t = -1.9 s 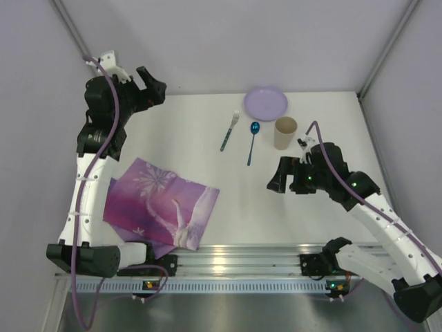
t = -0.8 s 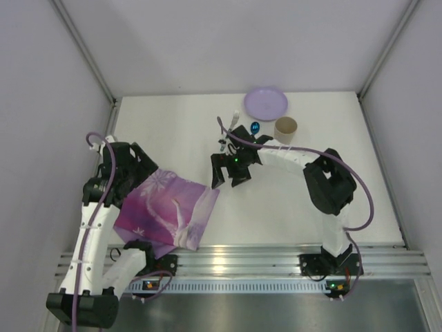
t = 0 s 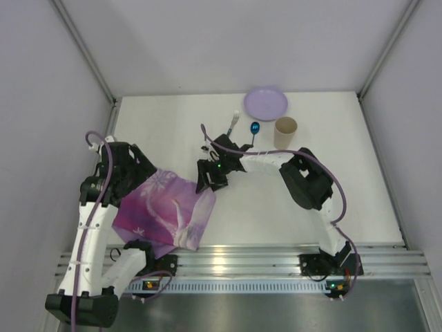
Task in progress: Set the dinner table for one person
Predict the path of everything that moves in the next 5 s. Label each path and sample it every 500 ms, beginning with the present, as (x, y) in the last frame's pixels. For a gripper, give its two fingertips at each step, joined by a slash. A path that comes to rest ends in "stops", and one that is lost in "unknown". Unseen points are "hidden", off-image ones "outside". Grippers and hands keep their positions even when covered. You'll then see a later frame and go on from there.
purple and pink printed placemat: (159, 207) (190, 198) (216, 194) (231, 193) (234, 197) (233, 201) (229, 200) (230, 204) stops
beige cup: (285, 133) (285, 133) (285, 133) (285, 133) (285, 133) (285, 133) (285, 133) (285, 133) (284, 126) (290, 118) (309, 124)
robot's left gripper: (137, 181)/(154, 168) (141, 190)/(158, 176) (162, 217)/(178, 204) (199, 223)/(213, 218) (220, 218)/(220, 218) (182, 204)/(182, 204) (158, 205)/(158, 205) (147, 204)/(166, 192) (153, 190)/(171, 181) (156, 188)/(172, 181) (170, 187)/(170, 187)
robot's right gripper: (197, 193)/(208, 192) (214, 194)/(214, 194) (262, 180)/(262, 180) (266, 184)/(266, 184) (279, 184)/(279, 184) (305, 206)/(305, 206) (316, 217)/(316, 217) (305, 196)/(331, 205) (271, 173)/(291, 177) (262, 161)/(279, 165) (273, 164)/(273, 164)

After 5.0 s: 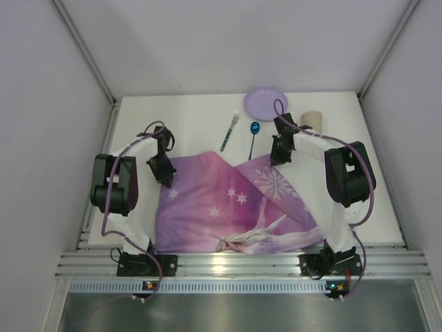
purple and pink printed placemat: (231, 206) (239, 203) (244, 200) stops
beige cup: (311, 125) (334, 127) (358, 136) (377, 147) (374, 153) (375, 152) (374, 152) (373, 152) (366, 148) (328, 142) (285, 156)
robot's left gripper: (170, 187)/(170, 187) (165, 175)/(165, 175) (167, 164)/(167, 164) (171, 160)/(172, 159) (186, 167)/(197, 164) (191, 169)/(201, 167) (195, 164)/(204, 162) (195, 161)/(204, 159) (199, 157)/(208, 155) (199, 153)/(208, 151) (198, 162)/(206, 161)
robot's right gripper: (273, 164)/(273, 164) (308, 166)/(308, 166) (307, 153)/(307, 153) (304, 135)/(326, 142) (358, 144)/(379, 157) (377, 132)/(399, 146) (369, 151)/(389, 165) (361, 155)/(380, 168) (361, 154)/(375, 163) (308, 134)/(324, 140) (271, 171)/(287, 176)

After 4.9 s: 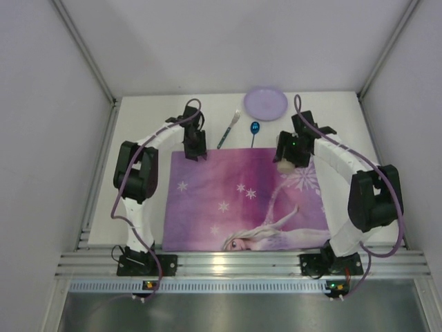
beige cup: (287, 153) (278, 168) (270, 182) (271, 182) (269, 197) (272, 212) (274, 183) (301, 158) (303, 148) (300, 145) (300, 151)
robot's right gripper: (275, 162)/(291, 166) (261, 178)/(283, 182) (250, 144)/(271, 142) (250, 162)/(270, 162) (262, 176)/(268, 175) (265, 194)/(271, 194) (266, 192)/(266, 192) (297, 133)/(297, 133) (298, 146)/(298, 146) (294, 131)/(294, 131) (286, 138)/(295, 139)

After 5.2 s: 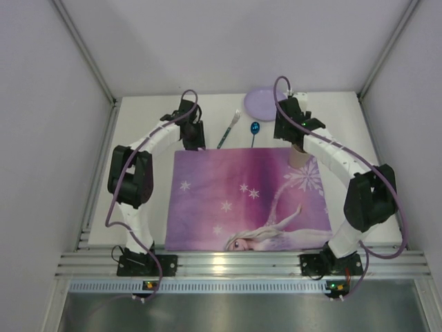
fork with teal handle: (229, 129) (229, 129) (229, 129) (224, 129) (206, 148) (188, 175) (186, 186) (186, 191) (186, 196) stops
shiny blue spoon: (253, 140) (253, 140) (253, 140) (253, 140) (253, 140) (253, 140) (250, 137) (246, 132) (242, 126) (253, 139) (266, 155)
robot's left gripper: (198, 149)/(205, 148) (213, 128)/(223, 128) (222, 134)/(232, 136) (222, 134)/(224, 134) (196, 122)/(199, 122) (185, 180)/(187, 180) (181, 203)/(190, 201) (179, 205)/(193, 203) (180, 200)/(194, 198) (179, 199)/(194, 197) (179, 188)/(195, 186)
robot's right gripper: (282, 132)/(297, 134) (283, 109)/(306, 112) (289, 124)/(312, 126) (280, 126)/(303, 127) (246, 118)/(264, 118) (248, 132)/(260, 133) (248, 137)/(255, 138) (251, 136)/(251, 136) (241, 128)/(241, 128) (233, 110)/(233, 110) (247, 113)/(247, 113)

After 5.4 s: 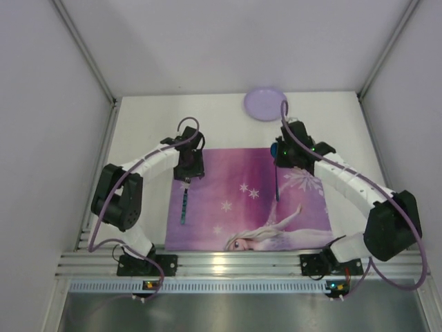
shiny blue spoon: (276, 167) (280, 183) (283, 188) (285, 194) stops
lavender plate: (266, 104) (266, 104) (266, 104) (266, 104) (266, 104) (266, 104) (268, 97) (264, 93) (231, 184) (236, 192) (238, 195)
robot's left gripper: (185, 180)/(200, 178) (188, 176)/(202, 175) (188, 176)/(202, 175) (189, 173)/(203, 172) (188, 173)/(203, 172) (190, 170)/(204, 169) (191, 167)/(206, 166) (188, 164)/(203, 164) (159, 151)/(176, 147) (155, 158)/(173, 154) (160, 159)/(177, 154)
robot's right gripper: (275, 161)/(275, 161) (284, 186)/(284, 186) (277, 182)/(289, 183) (250, 104)/(266, 107) (275, 107)/(290, 113) (277, 113)/(289, 117) (284, 108)/(284, 108) (288, 94)/(288, 94) (255, 173)/(255, 173) (257, 187)/(264, 186) (245, 153)/(269, 148)

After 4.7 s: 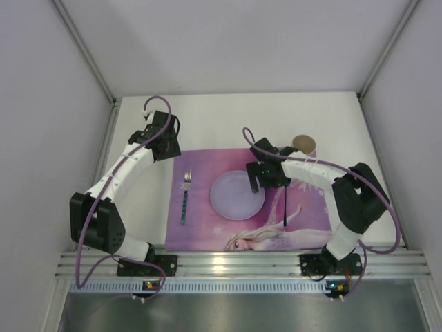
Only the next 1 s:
robot's left gripper: (156, 158)/(173, 153) (163, 160)/(180, 155) (169, 168)/(186, 163)
robot's right gripper: (255, 190)/(274, 186) (250, 139)/(275, 134) (289, 201)/(311, 200)

